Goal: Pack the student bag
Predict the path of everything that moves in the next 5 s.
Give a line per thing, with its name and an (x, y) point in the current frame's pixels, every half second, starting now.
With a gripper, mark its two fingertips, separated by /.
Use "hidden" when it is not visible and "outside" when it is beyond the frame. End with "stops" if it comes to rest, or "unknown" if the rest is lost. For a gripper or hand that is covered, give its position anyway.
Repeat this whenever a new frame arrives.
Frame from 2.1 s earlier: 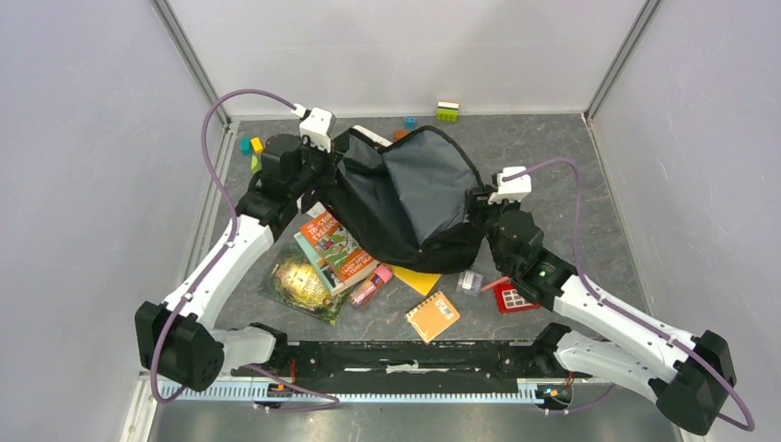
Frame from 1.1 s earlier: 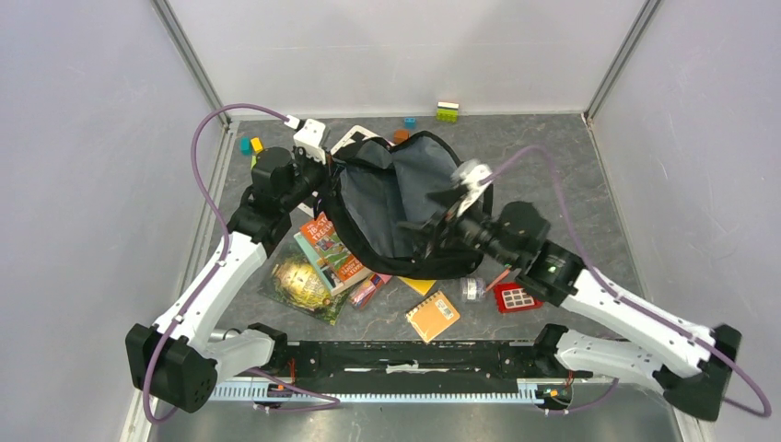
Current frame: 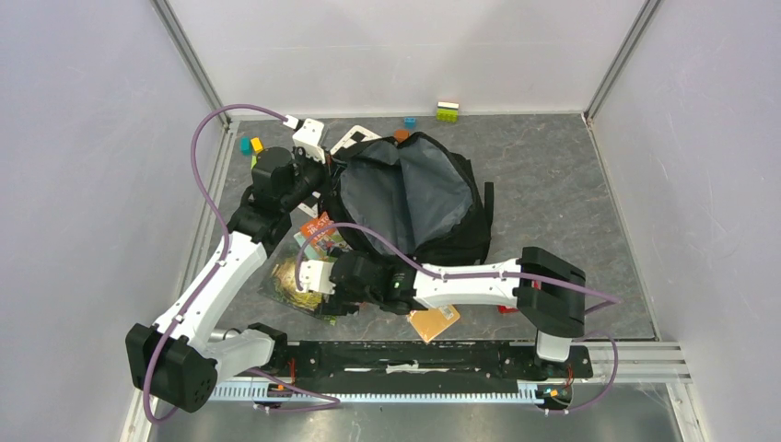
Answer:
orange paperback book: (339, 247) (339, 243) (340, 241) (346, 254) (353, 251) (354, 250) (371, 236) (382, 219) (381, 221) (367, 243) (358, 261)
pink tube of pens: hidden (371, 286) (371, 286) hidden (398, 317) stops
left gripper: (336, 164)/(336, 168) (338, 164)/(338, 168) (338, 164)/(338, 168) (338, 164)/(338, 168) (338, 164)/(338, 168) (338, 164)/(338, 168) (338, 164)/(338, 169) (338, 169)/(336, 179) (338, 193)/(323, 222) (352, 218)/(330, 247) (354, 241)/(339, 258)
right gripper: (315, 293)/(327, 315) (324, 279)/(332, 301) (332, 274)/(337, 287) (345, 283)/(349, 291) (363, 277)/(367, 283) (374, 272)/(379, 276) (397, 259)/(403, 256) (408, 244)/(414, 239) (400, 251)/(406, 247) (381, 267)/(388, 264) (369, 279)/(387, 279)

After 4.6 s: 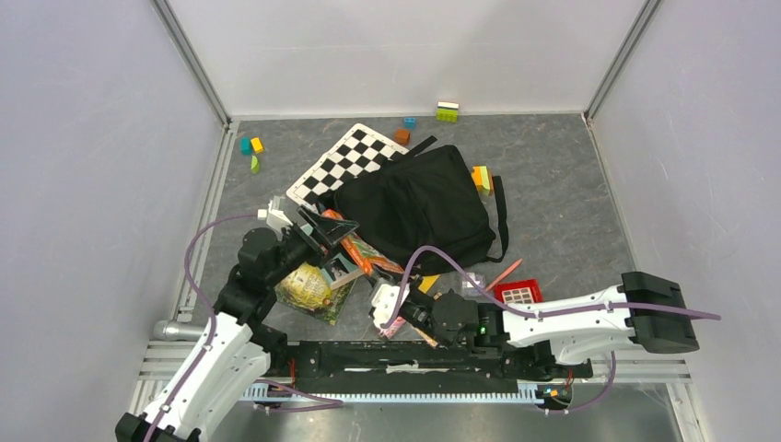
black backpack: (412, 209) (412, 209) (412, 209) (412, 209) (412, 209) (413, 209) (415, 211) (428, 215) (436, 214) (441, 207) (442, 206)
orange paperback book: (361, 252) (356, 266) (338, 271) (314, 268) (293, 264) (288, 259) (310, 251) (357, 229) (384, 222) (405, 209) (406, 194)
left gripper: (358, 225)/(334, 253) (353, 248)/(341, 260) (329, 259)/(323, 267) (306, 258)/(302, 266) (288, 255)/(285, 263) (284, 250)/(281, 258) (305, 241)/(300, 248) (350, 216)/(345, 221) (378, 207)/(373, 211) (401, 192)/(396, 197) (404, 179)/(401, 185)
right gripper: (375, 274)/(382, 270) (367, 282)/(389, 283) (362, 258)/(382, 269) (342, 245)/(358, 260) (322, 240)/(338, 253) (321, 233)/(334, 243) (353, 222)/(358, 227) (407, 208)/(412, 212) stops

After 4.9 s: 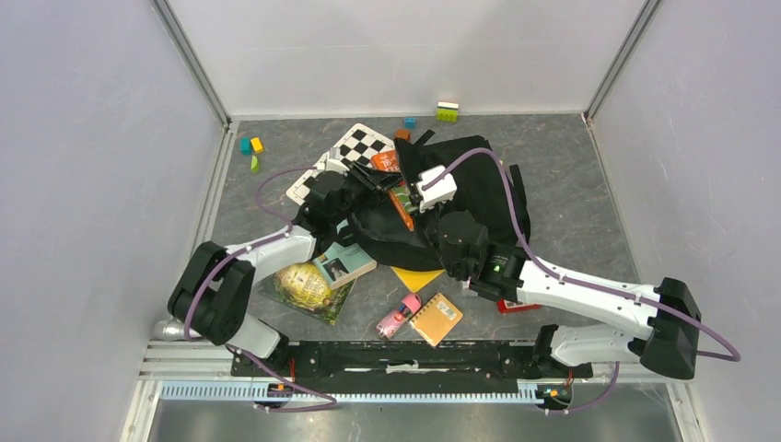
orange paperback book: (406, 194) hidden hidden hidden (425, 219) stops
left gripper: (403, 176)/(399, 182) (408, 187)/(406, 193) (409, 192)/(410, 203) (386, 182)/(393, 212) (336, 220)/(328, 243) (314, 216)/(303, 239) (307, 216)/(294, 241) (310, 217)/(296, 242) (316, 216)/(301, 242) (320, 219)/(305, 242) (326, 215)/(312, 235)
right gripper: (414, 204)/(419, 206) (409, 211)/(414, 214) (406, 217)/(411, 219) (411, 214)/(416, 216) (417, 215)/(422, 217) (422, 216)/(427, 219) (421, 216)/(426, 219) stops

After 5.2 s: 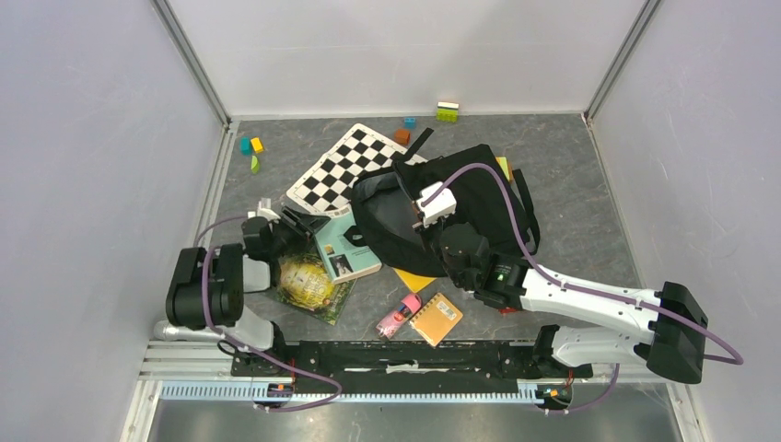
teal paperback book: (347, 245) (338, 239) (330, 232) (355, 232) (393, 213) (406, 214) (413, 218) hidden hidden hidden hidden
left gripper: (330, 217)/(315, 233) (325, 214)/(314, 226) (321, 211)/(314, 219) (347, 209)/(341, 215) (387, 189)/(380, 195) (400, 191)/(394, 197) (406, 196)/(402, 202) (412, 195)/(408, 201) (415, 190)/(412, 200) (395, 188)/(397, 205) (357, 187)/(366, 212)
right gripper: (416, 220)/(421, 222) (418, 218)/(423, 220) (421, 215)/(425, 218) (425, 212)/(430, 215) (429, 212)/(434, 214) (431, 208)/(436, 211) (426, 208)/(431, 210) (417, 209)/(422, 211) stops

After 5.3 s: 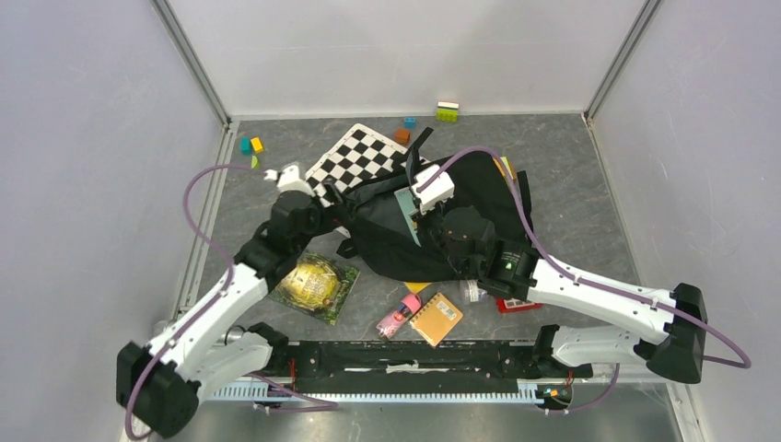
green and gold book: (310, 284) (311, 284) (312, 283) (315, 281) (318, 278) (318, 277) (319, 277) (320, 277) (322, 276) stops
left gripper: (338, 187)/(350, 216) (322, 225)/(323, 252) (305, 263)/(296, 289) (305, 268)/(292, 293) (310, 264)/(295, 287) (311, 263)/(295, 286) (311, 262)/(295, 285) (309, 261)/(295, 284) (307, 263)/(294, 284) stops
right gripper: (415, 211)/(420, 214) (422, 215)/(427, 217) (429, 218)/(434, 220) (449, 209)/(452, 218) (472, 198)/(472, 215) (425, 212)/(437, 234) (358, 239)/(379, 263) (308, 257)/(333, 281) (304, 246)/(328, 269) (305, 237)/(326, 261) (309, 237)/(328, 261)

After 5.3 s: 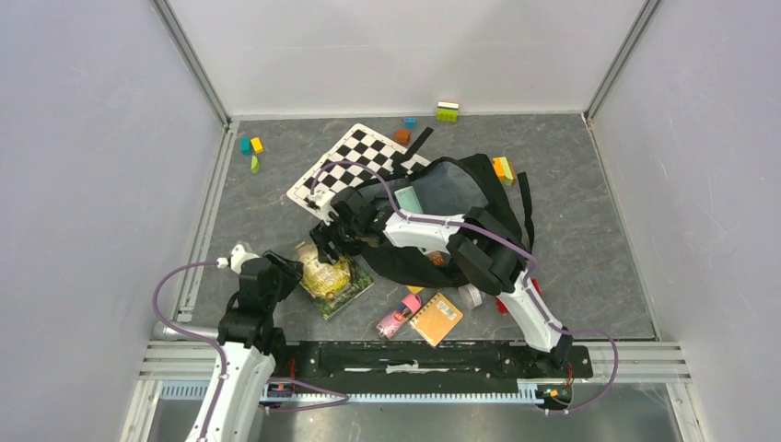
right gripper: (312, 238)/(331, 263) (321, 239)/(338, 265) (323, 249)/(344, 275) (331, 258)/(354, 285) (342, 262)/(364, 292) (331, 257)/(355, 287) (327, 252)/(348, 282) (330, 249)/(348, 281) (333, 249)/(346, 276) (337, 252)/(348, 268) (340, 254)/(349, 263)

